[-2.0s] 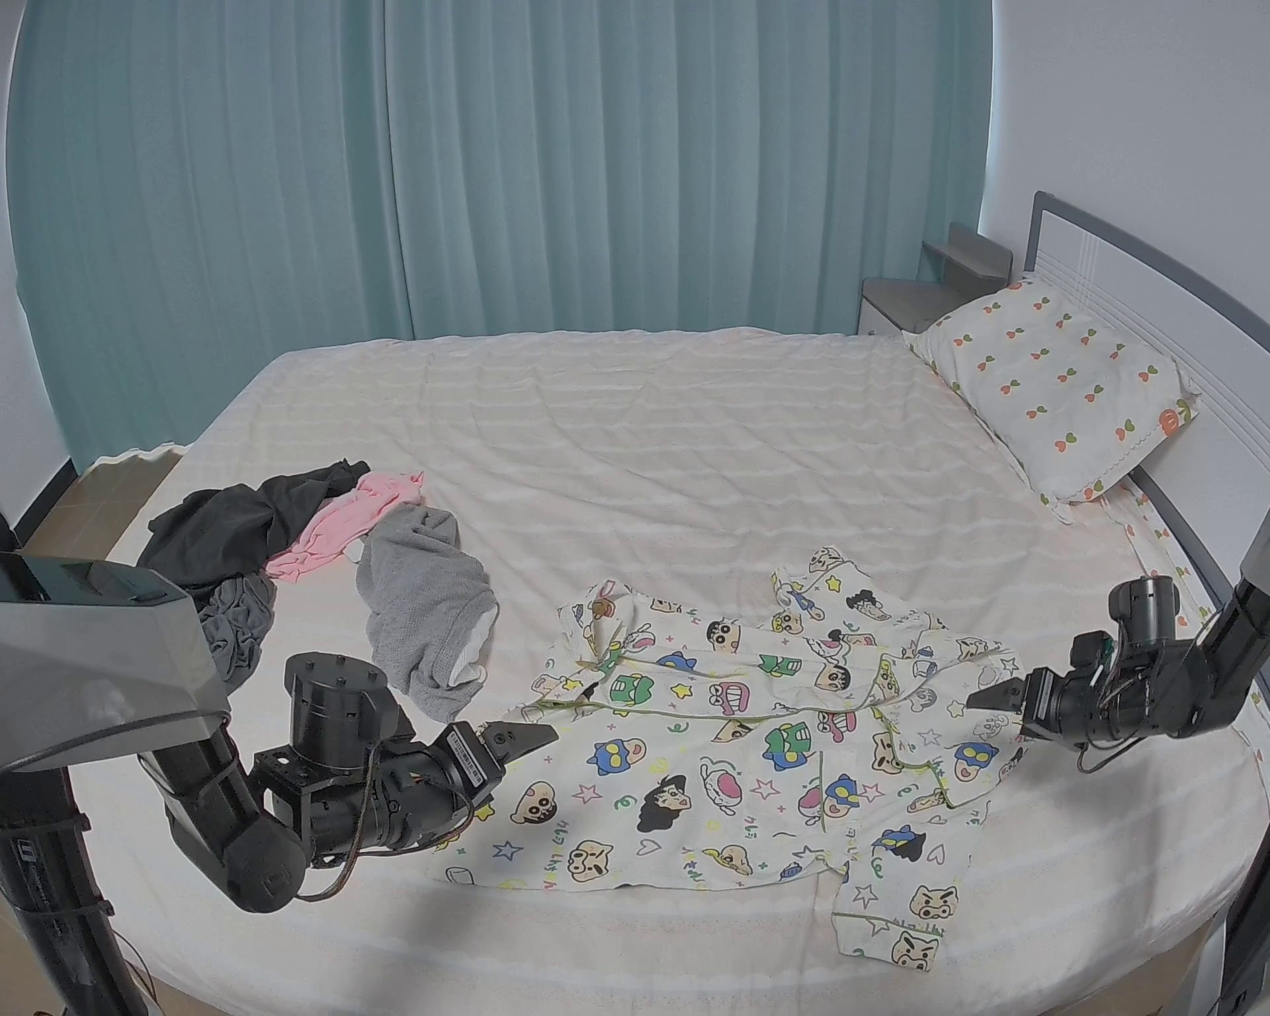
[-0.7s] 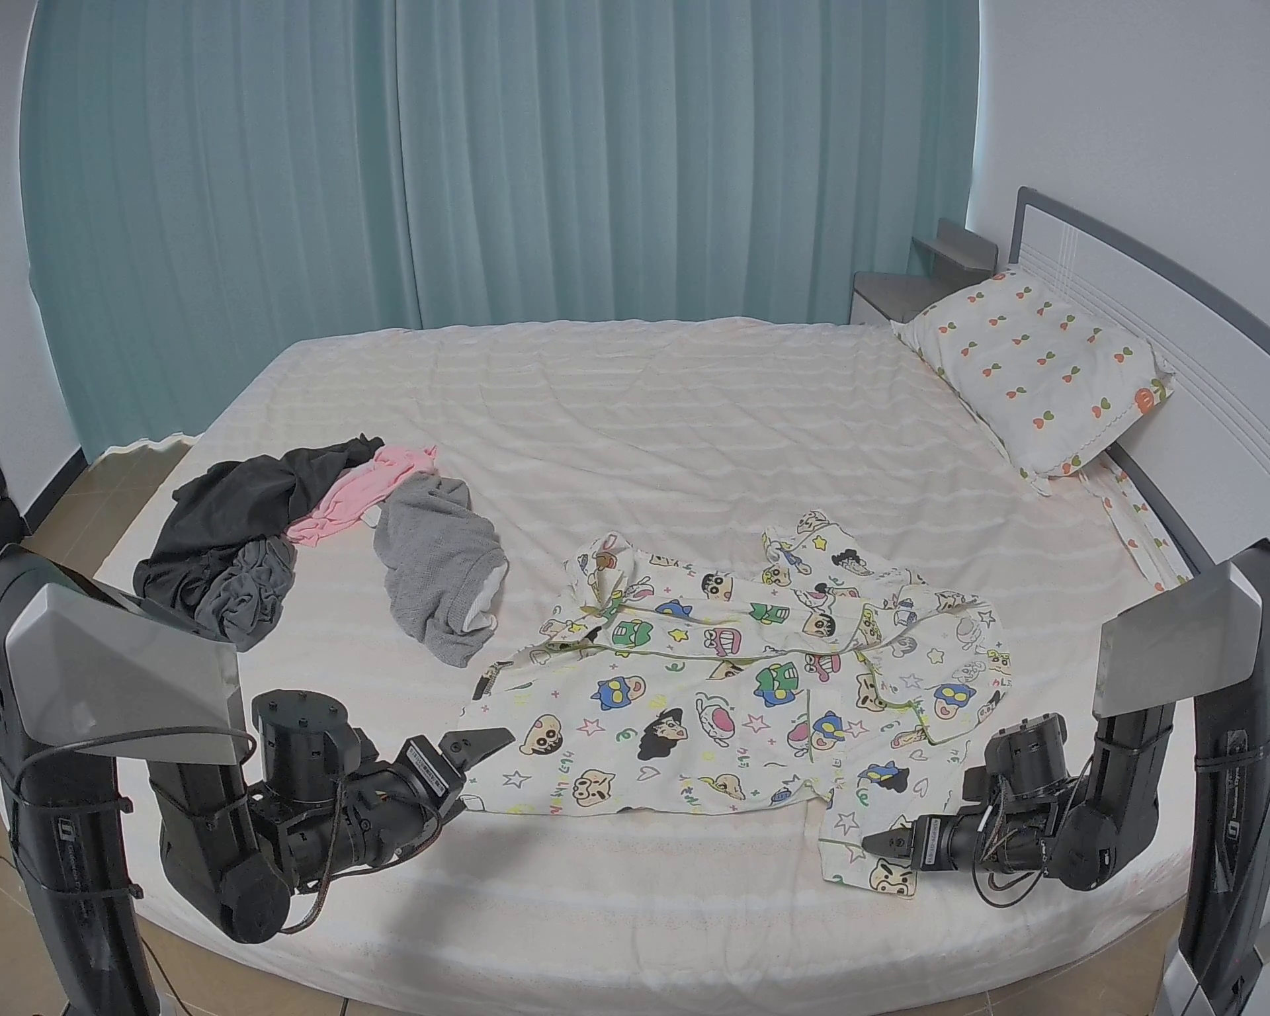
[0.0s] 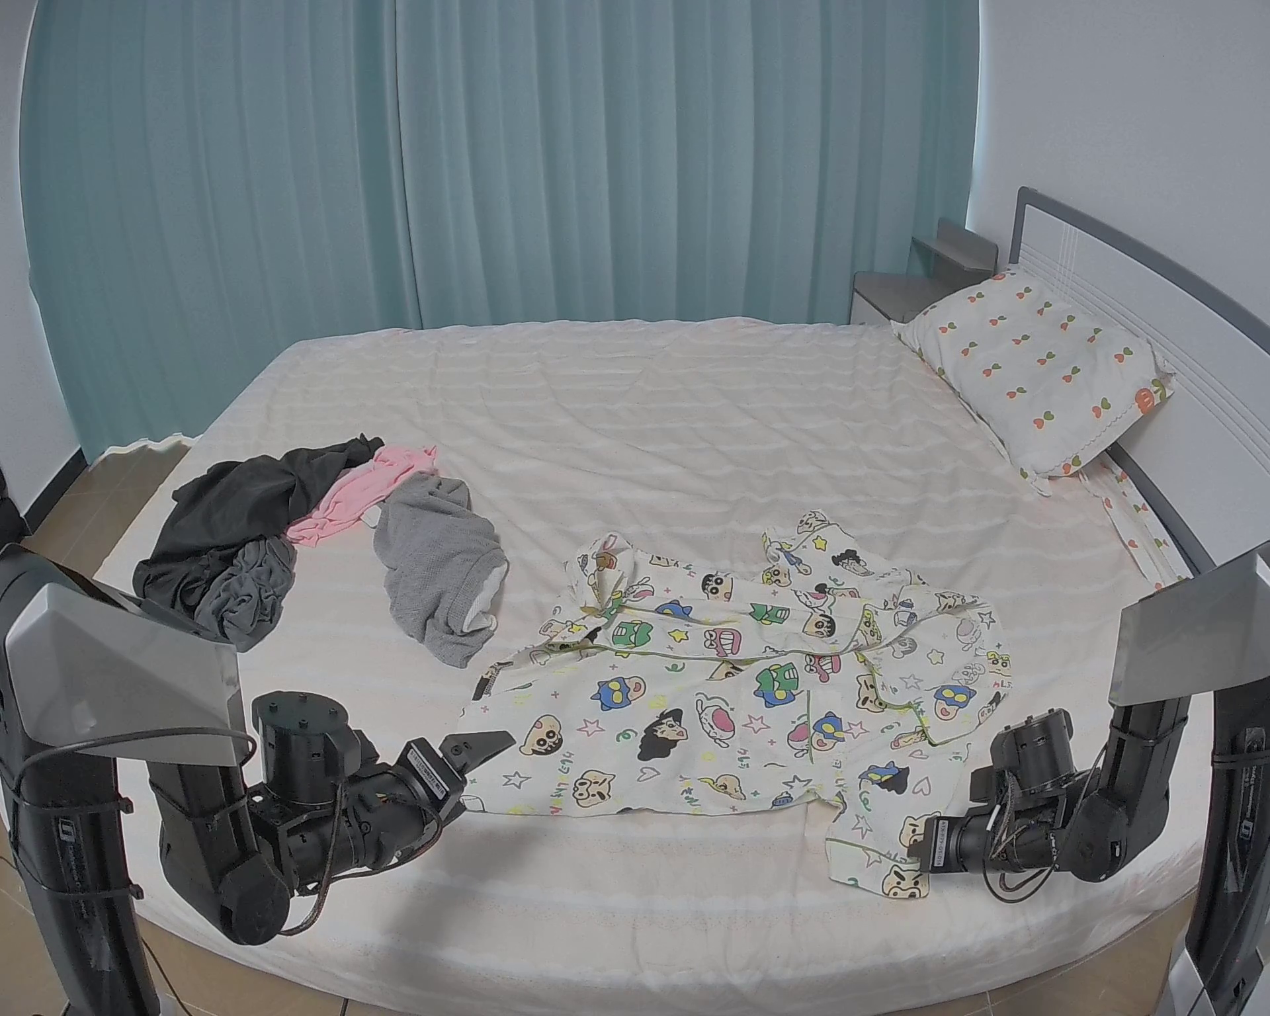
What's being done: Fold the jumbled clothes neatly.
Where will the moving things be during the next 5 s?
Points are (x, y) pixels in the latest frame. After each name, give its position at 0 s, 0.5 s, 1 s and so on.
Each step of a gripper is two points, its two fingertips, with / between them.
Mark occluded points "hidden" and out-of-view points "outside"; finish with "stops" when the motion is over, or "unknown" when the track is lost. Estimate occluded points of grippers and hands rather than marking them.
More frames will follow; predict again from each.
robot's left gripper: (461, 804)/(508, 740) (462, 808)/(510, 745) (464, 812)/(515, 753) (464, 813)/(515, 753) (460, 811)/(511, 751) (458, 810)/(512, 753) (450, 833)/(525, 803) (460, 806)/(544, 794) (470, 808)/(557, 803) (495, 808)/(534, 806) (500, 809)/(505, 809)
robot's right gripper: (914, 848)/(918, 848) (971, 862)/(974, 862) (935, 861)/(979, 857) (867, 862)/(937, 852) (901, 867)/(905, 867) (950, 868)/(953, 868) (963, 877)/(966, 877) (958, 865)/(961, 865) (957, 871)/(960, 870) stops

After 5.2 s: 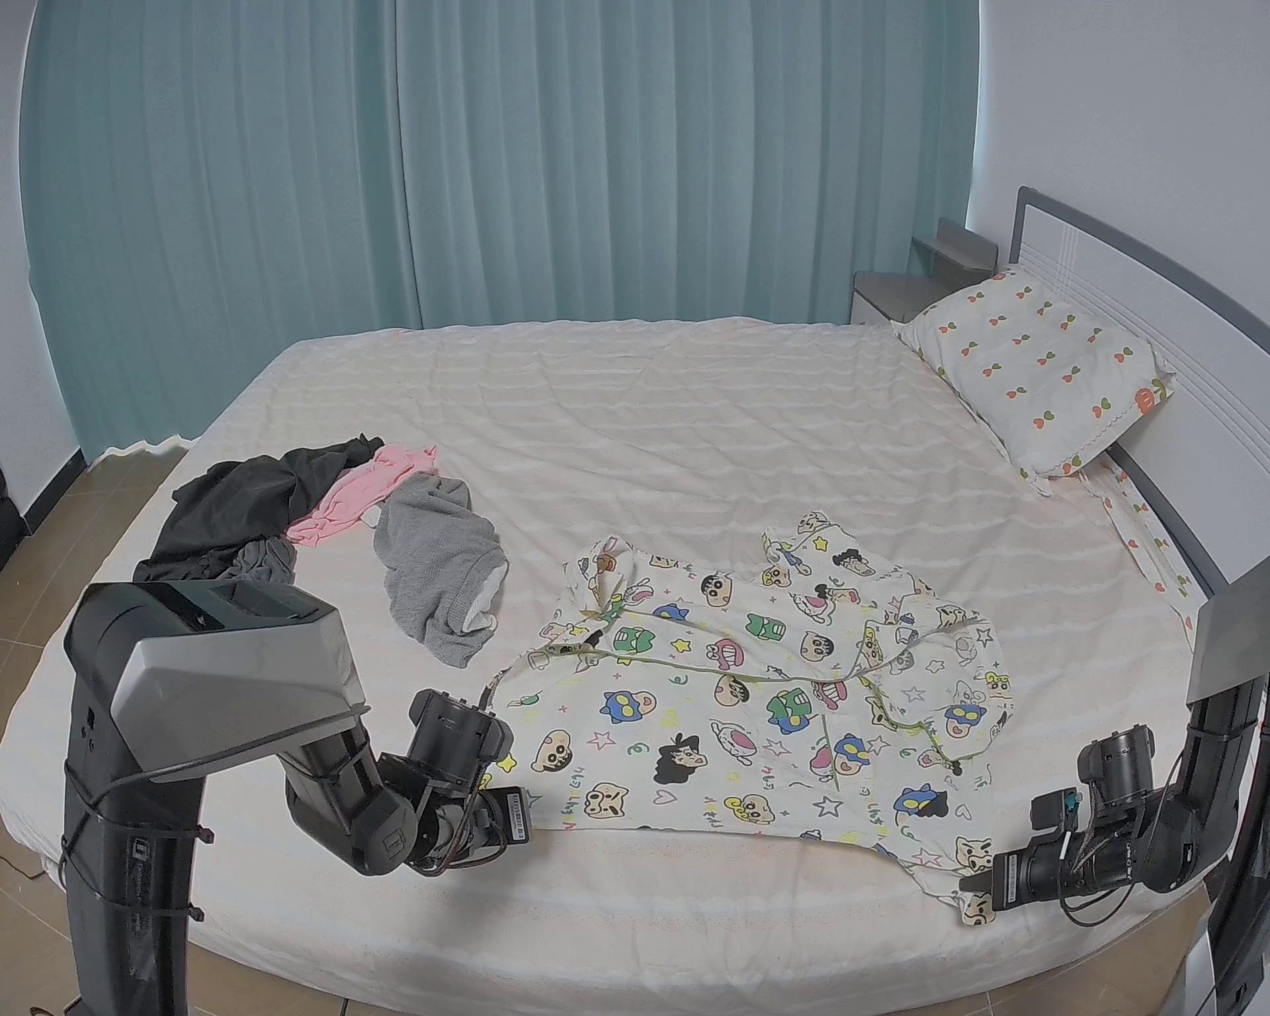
white cartoon-print pajama shirt: (756, 708) (748, 728) (741, 748) (735, 765) (731, 774) (730, 778) (730, 778) (730, 789) (730, 800) (730, 812) (710, 829)
robot's left gripper: (492, 817)/(497, 817) (476, 865)/(482, 865) (458, 908)/(464, 909) (446, 932)/(452, 933) (403, 937)/(497, 946) (421, 855)/(527, 843) (508, 728)/(605, 693) (555, 659)/(642, 621) (542, 690)/(621, 646) (526, 701)/(606, 655) (539, 710)/(619, 659)
robot's right gripper: (966, 885)/(969, 884) (978, 900)/(981, 899) (984, 919)/(987, 918) (986, 935)/(989, 933) (962, 943)/(1011, 918) (956, 874)/(1019, 857) (927, 746)/(977, 768) (922, 744)/(971, 766) (920, 749)/(970, 771) stops

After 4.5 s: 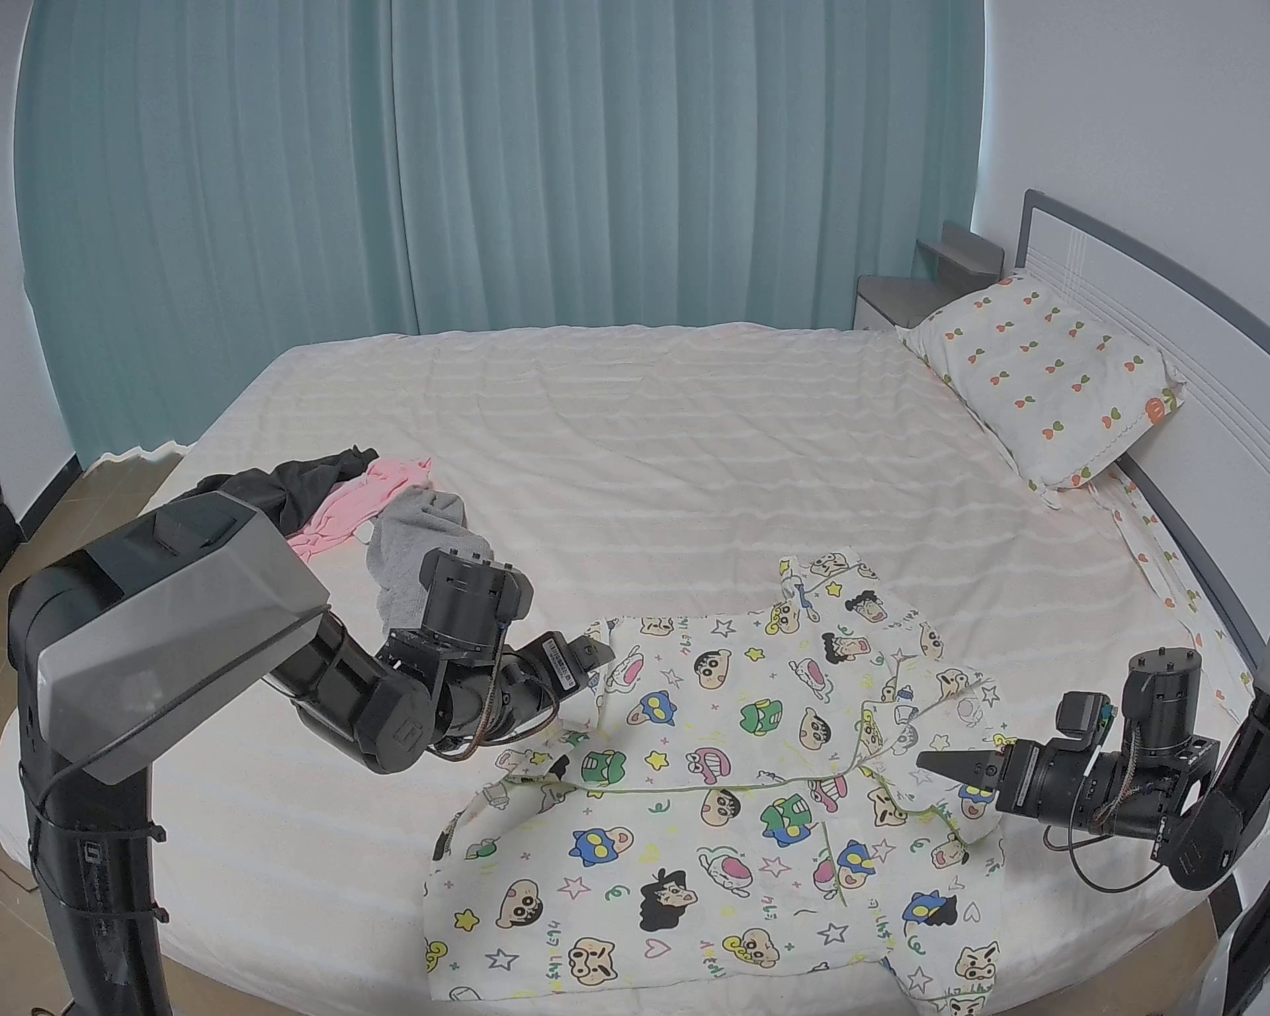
white cartoon-print pajama shirt: (730, 812) (710, 829) (692, 838) (674, 842) (671, 843) (671, 843) (670, 842) (669, 840) (664, 835) stops
robot's left gripper: (526, 701)/(606, 655) (539, 710)/(619, 659) (537, 727)/(618, 678) (497, 739)/(575, 693) (495, 757)/(568, 705) (501, 761)/(573, 707) (521, 734)/(533, 725) (483, 684)/(486, 681) (453, 629)/(456, 627) (436, 613)/(439, 611) (409, 643)/(460, 607)

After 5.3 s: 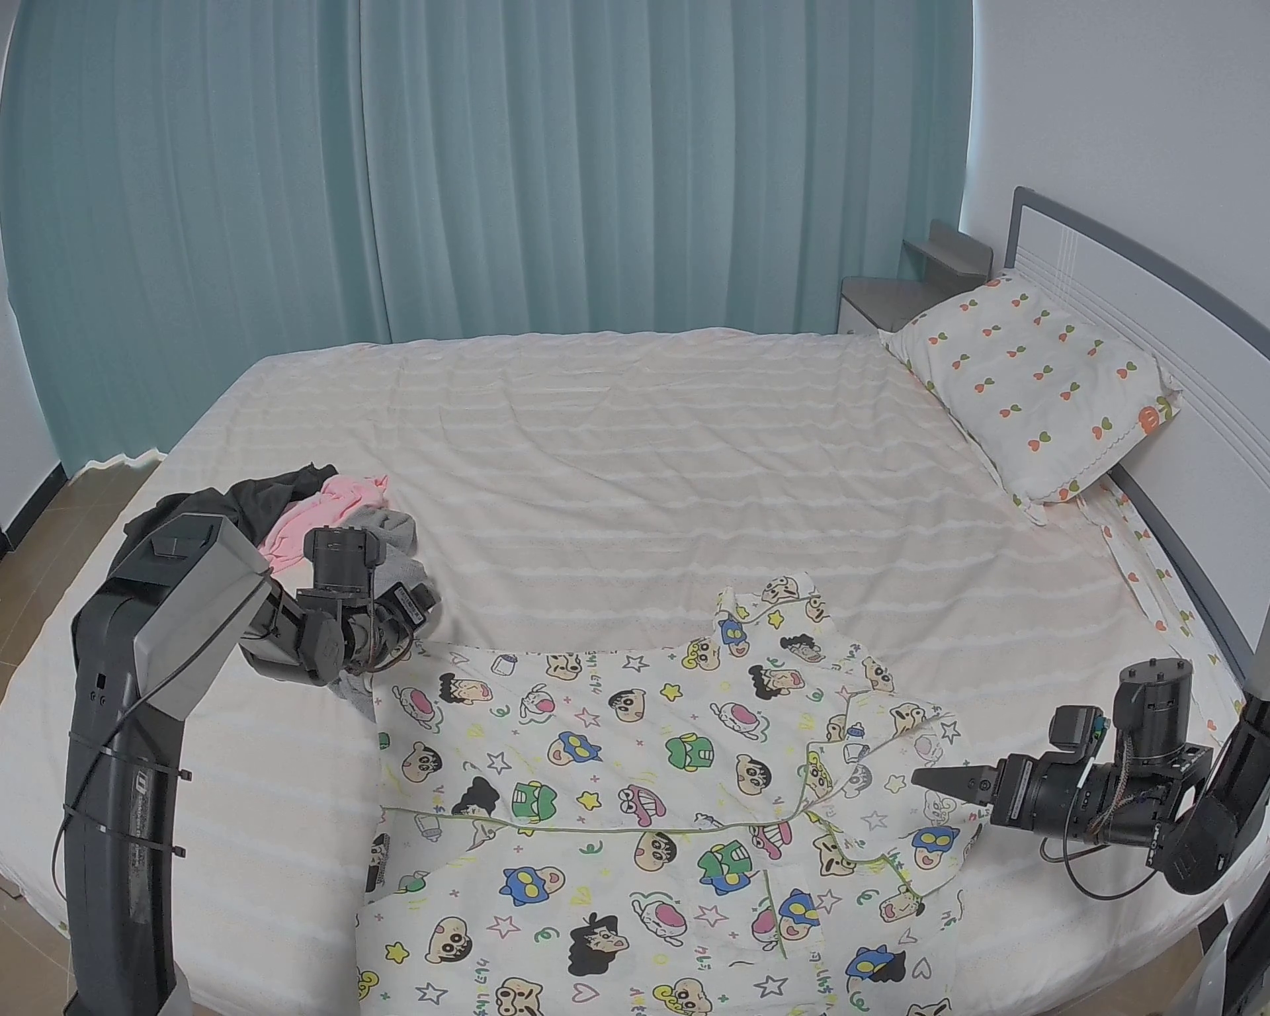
robot's left gripper: (371, 647)/(428, 601) (375, 628)/(433, 579) (358, 611)/(408, 547) (402, 656)/(443, 574) (440, 682)/(464, 593) (444, 715)/(468, 628) (446, 722)/(471, 636) stops
robot's right gripper: (917, 775)/(970, 790) (917, 775)/(970, 790) (926, 741)/(977, 760) (896, 630)/(950, 662) (843, 620)/(904, 649) (811, 619)/(874, 644) (818, 617)/(880, 642) (804, 633)/(865, 654) (848, 630)/(850, 631) (866, 640)/(868, 641) (883, 598)/(885, 600)

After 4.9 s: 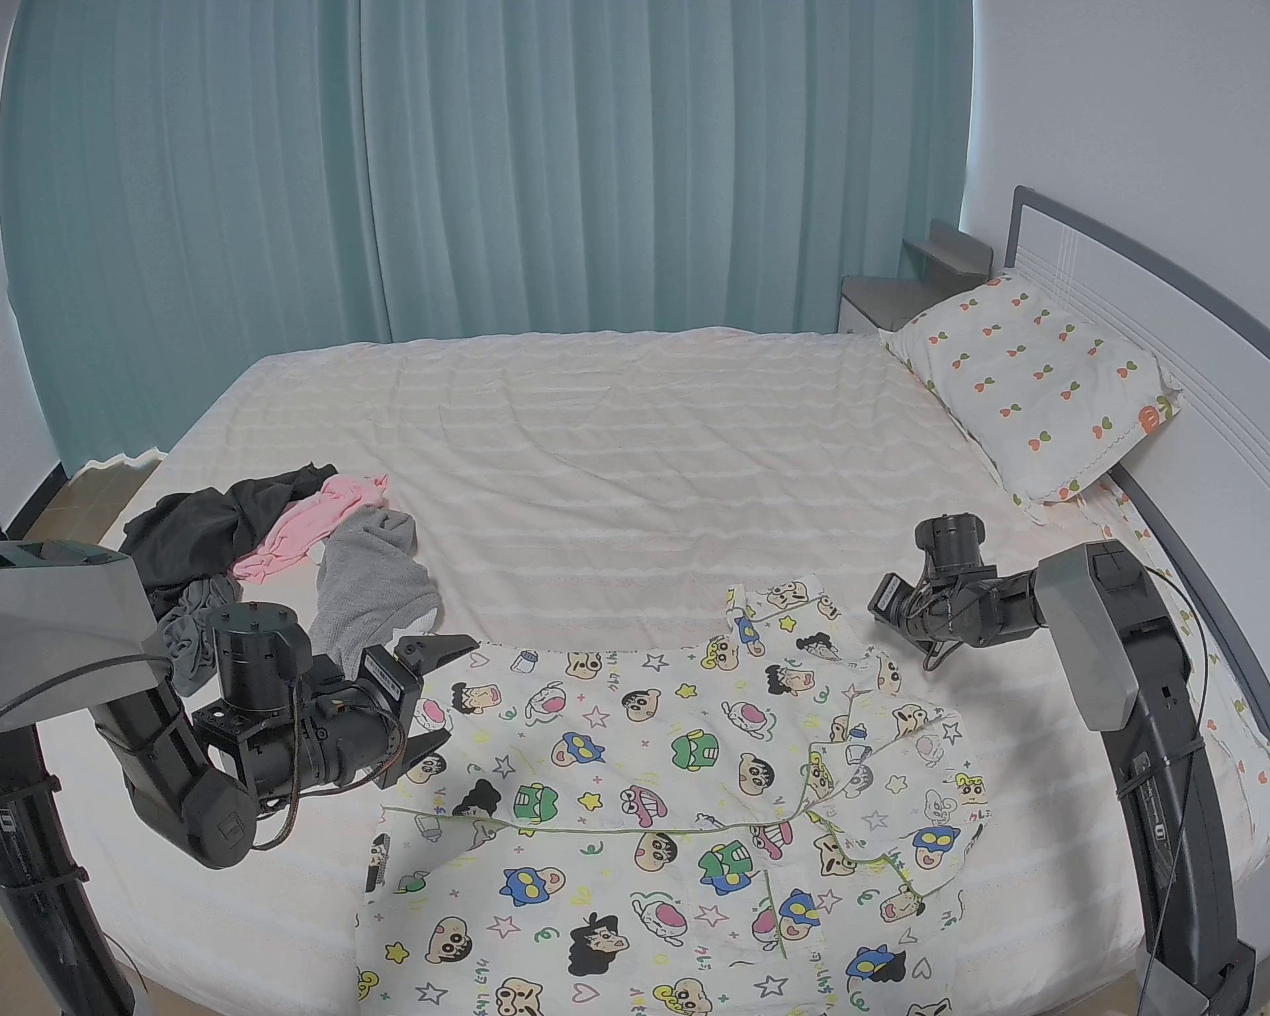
white cartoon-print pajama shirt: (661, 831) (661, 831) (661, 819) (661, 810) stops
robot's left gripper: (446, 728)/(472, 643) (445, 727)/(471, 643) (435, 733)/(466, 654) (416, 758)/(454, 685) (362, 826)/(439, 795) (357, 845)/(441, 831) (389, 864)/(481, 861) (419, 881)/(515, 884) (451, 900)/(541, 878) (495, 914)/(588, 892) (442, 872)/(525, 832)
robot's right gripper: (880, 609)/(882, 611) (891, 552)/(903, 562) (860, 620)/(921, 656) (843, 715)/(906, 742) (829, 775)/(895, 793) stops

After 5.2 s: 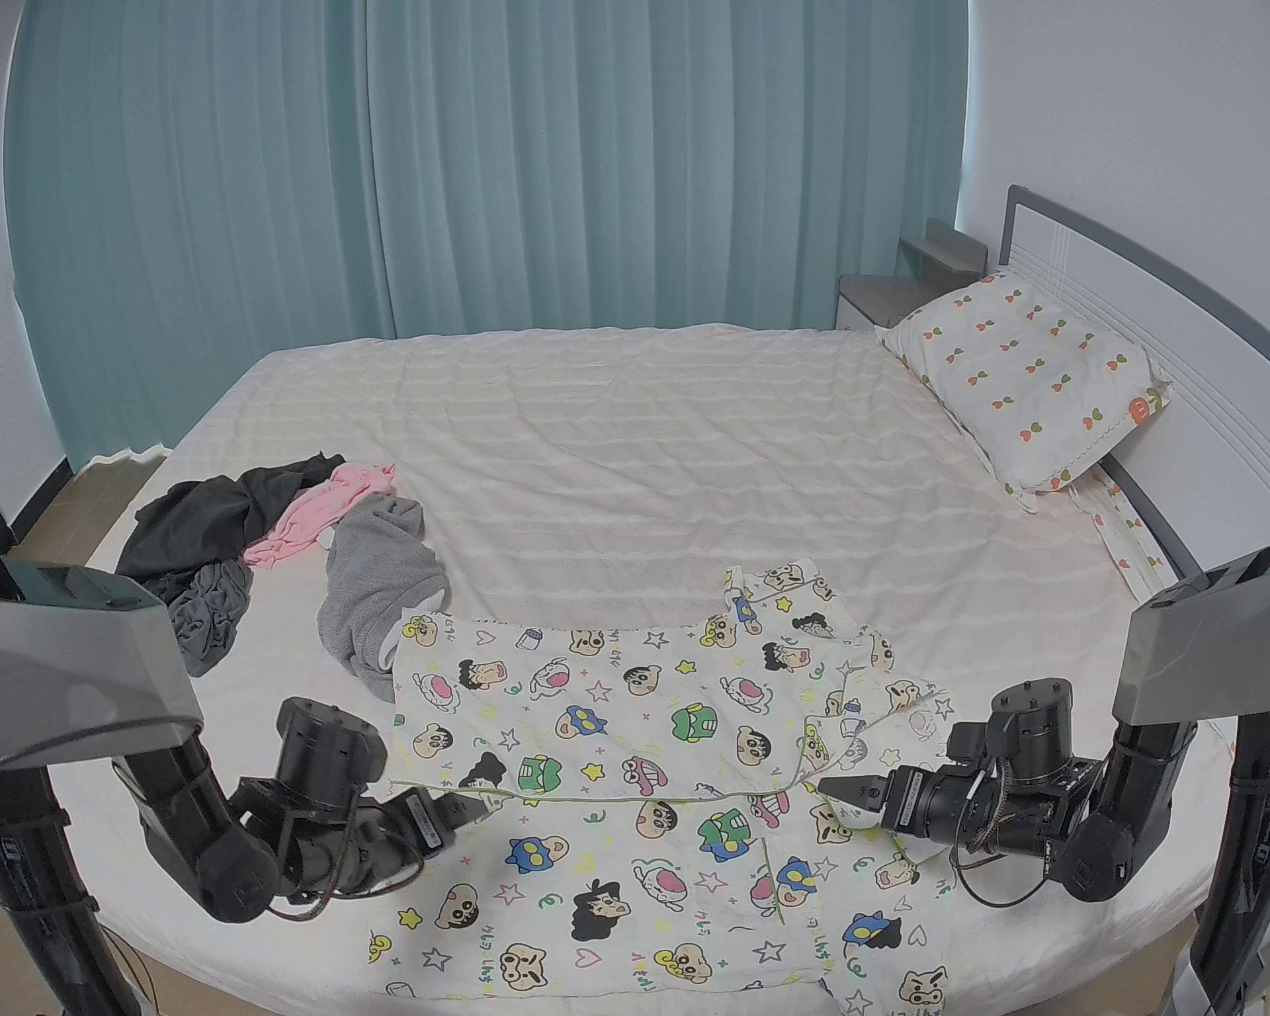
robot's left gripper: (388, 846)/(466, 805) (364, 841)/(445, 815) (416, 888)/(506, 870) (467, 910)/(556, 877) (454, 885)/(528, 827) (430, 871)/(491, 800) (382, 886)/(447, 824) (402, 900)/(471, 840) (436, 877)/(440, 874) (402, 859)/(405, 857) (422, 861)/(425, 860)

